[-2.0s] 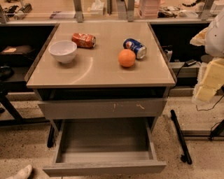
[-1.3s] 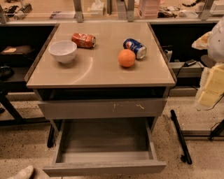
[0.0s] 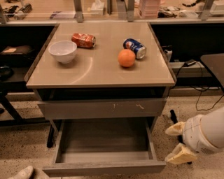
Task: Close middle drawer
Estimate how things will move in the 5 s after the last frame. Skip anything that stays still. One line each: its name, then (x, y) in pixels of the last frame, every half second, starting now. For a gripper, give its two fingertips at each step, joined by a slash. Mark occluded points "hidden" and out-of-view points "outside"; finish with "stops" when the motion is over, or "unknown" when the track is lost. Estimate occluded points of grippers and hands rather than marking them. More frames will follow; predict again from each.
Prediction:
robot gripper: (166, 132)/(166, 160) (165, 147)/(164, 154) (165, 150)/(165, 152) (161, 154)/(161, 157) (161, 159)/(162, 162) (160, 162)/(161, 165) (154, 167)/(154, 170) (146, 172)/(146, 175) (139, 175)/(140, 178) (136, 174)/(137, 177) (136, 174)/(137, 177)

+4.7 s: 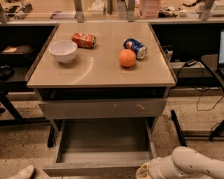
gray wooden drawer: (104, 150) (104, 150) (104, 146) (104, 140) (104, 132) (104, 131) (104, 130) (104, 128) (104, 126) stops
robot gripper: (136, 174)/(137, 177) (136, 174)/(137, 177) (135, 166)/(138, 178) (133, 156)/(137, 177) (128, 151)/(128, 170) (126, 145)/(127, 168) (125, 139)/(127, 165) (125, 132)/(127, 164) (126, 130)/(127, 163) (125, 135)/(126, 159) (122, 143)/(123, 147)

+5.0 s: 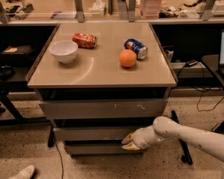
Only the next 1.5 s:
robot gripper: (122, 143)/(123, 147) (122, 141)/(122, 143) (124, 144)/(124, 147) (126, 149)/(127, 151)

